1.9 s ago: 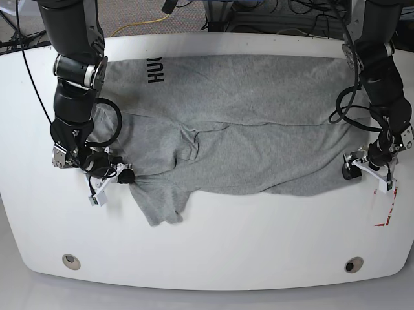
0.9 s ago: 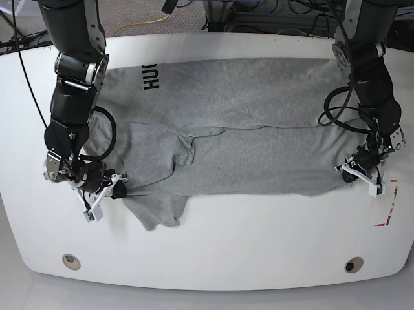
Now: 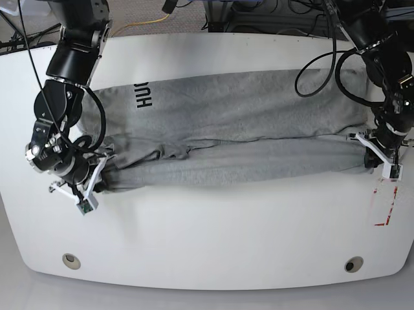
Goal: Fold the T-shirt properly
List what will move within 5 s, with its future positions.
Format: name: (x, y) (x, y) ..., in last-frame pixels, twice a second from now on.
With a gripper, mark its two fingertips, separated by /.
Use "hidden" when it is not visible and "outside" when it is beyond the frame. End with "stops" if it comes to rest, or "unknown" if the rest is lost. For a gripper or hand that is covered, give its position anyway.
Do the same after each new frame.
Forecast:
grey T-shirt with black lettering: (221, 130) (223, 108) (220, 103) (220, 102) (220, 102) (220, 102) (216, 103) (212, 103) stops
robot's left gripper: (372, 169)/(371, 169) (372, 120)/(372, 120) (377, 101)/(359, 96) (382, 119)/(365, 113) (375, 103)/(359, 98) (376, 96)/(360, 91) (374, 99)/(358, 94) (374, 100)/(358, 95) (383, 112)/(367, 108) (390, 110)/(369, 110) (368, 90)/(350, 91)
robot's right gripper: (101, 187)/(99, 188) (91, 143)/(89, 144) (105, 110)/(84, 117) (102, 138)/(78, 142) (131, 150)/(111, 152) (133, 148)/(129, 149) (104, 142)/(104, 142) (98, 120)/(82, 121) (105, 124)/(83, 128) (122, 111)/(116, 112) (127, 111)/(121, 113)

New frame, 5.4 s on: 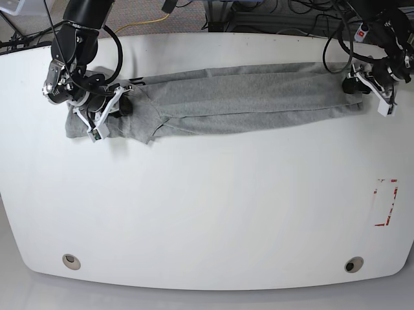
grey T-shirt with black lettering: (212, 103) (201, 105) (191, 107) (183, 108) (181, 108) (179, 108) (179, 108) (180, 108) (182, 108) (182, 107) (183, 110)
robot's left gripper: (360, 93)/(347, 93) (352, 105)/(350, 105) (296, 120)/(293, 118) (247, 128)/(244, 126) (221, 130)/(206, 115) (281, 146)/(266, 136) (285, 119)/(277, 114) (287, 103)/(279, 97) (296, 120)/(289, 113) (298, 114)/(290, 109) (281, 114)/(274, 111)
robot's right gripper: (127, 112)/(121, 113) (127, 112)/(121, 113) (128, 112)/(122, 113) (127, 112)/(122, 113) (127, 113)/(122, 114) (123, 122)/(116, 124) (87, 131)/(67, 128) (84, 121)/(68, 112) (96, 118)/(83, 112) (92, 113)/(90, 112) (102, 118)/(100, 118)

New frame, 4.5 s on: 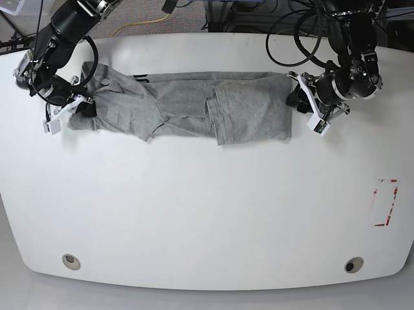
grey T-shirt with black lettering: (182, 107) (183, 110) (204, 116) (229, 122) (239, 122) (241, 120) (242, 119) (242, 120) (241, 121) (242, 122) (244, 123)
robot's left gripper: (298, 114)/(290, 109) (281, 114)/(274, 111) (285, 114)/(277, 110) (284, 114)/(276, 110) (286, 114)/(278, 110) (296, 115)/(288, 112) (343, 131)/(335, 128) (344, 118)/(336, 114) (285, 119)/(277, 112) (255, 98)/(248, 90) (276, 109)/(270, 101)
robot's right gripper: (92, 113)/(90, 112) (102, 118)/(100, 118) (144, 127)/(143, 127) (219, 141)/(218, 142) (247, 137)/(239, 140) (247, 141)/(224, 153) (256, 109)/(237, 124) (285, 110)/(274, 119) (229, 166)/(218, 174) (219, 180)/(206, 189) (197, 167)/(185, 177)

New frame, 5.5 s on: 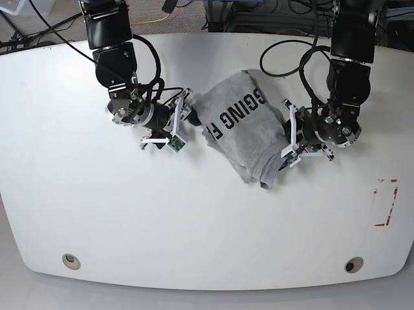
grey T-shirt with black lettering: (246, 125) (254, 126) (262, 128) (265, 128) (256, 133) (240, 142) (234, 145) stops
robot's left gripper: (290, 142)/(284, 135) (313, 177)/(305, 170) (305, 145)/(297, 138) (296, 113)/(288, 106) (295, 107)/(287, 101) (295, 107)/(288, 100) (262, 138)/(254, 131) (258, 131)/(250, 125) (268, 129)/(260, 123) (266, 171)/(243, 160) (239, 166)/(214, 159)
robot's right gripper: (194, 128)/(181, 140) (230, 97)/(219, 111) (210, 140)/(196, 154) (244, 141)/(230, 154) (230, 147)/(217, 157) (210, 163)/(197, 175) (216, 175)/(204, 185) (212, 175)/(206, 178) (195, 182)/(190, 185) (168, 199)/(162, 203) (144, 195)/(137, 198)

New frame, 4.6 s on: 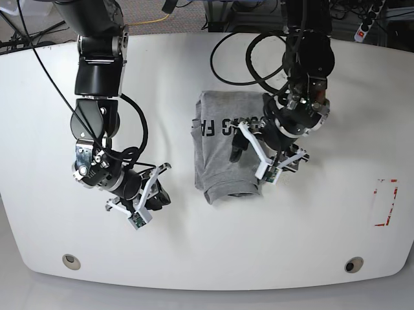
grey T-shirt with black lettering: (232, 145) (233, 145) (316, 144) (389, 135) (402, 124) (410, 118) stops
robot's left gripper: (260, 174)/(234, 163) (240, 159)/(216, 153) (314, 162)/(291, 156) (400, 142)/(380, 135) outside/(412, 142) (380, 179)/(354, 172) (345, 131)/(318, 131) (320, 58)/(291, 53) outside outside (299, 2)/(279, 1)
robot's right gripper: (163, 201)/(157, 204) (141, 192)/(134, 194) (132, 203)/(124, 206) (133, 192)/(126, 195) (132, 183)/(125, 186) (125, 174)/(118, 177) (127, 127)/(120, 129) (112, 68)/(105, 69) (118, 5)/(112, 6) outside (156, 5)/(151, 6)

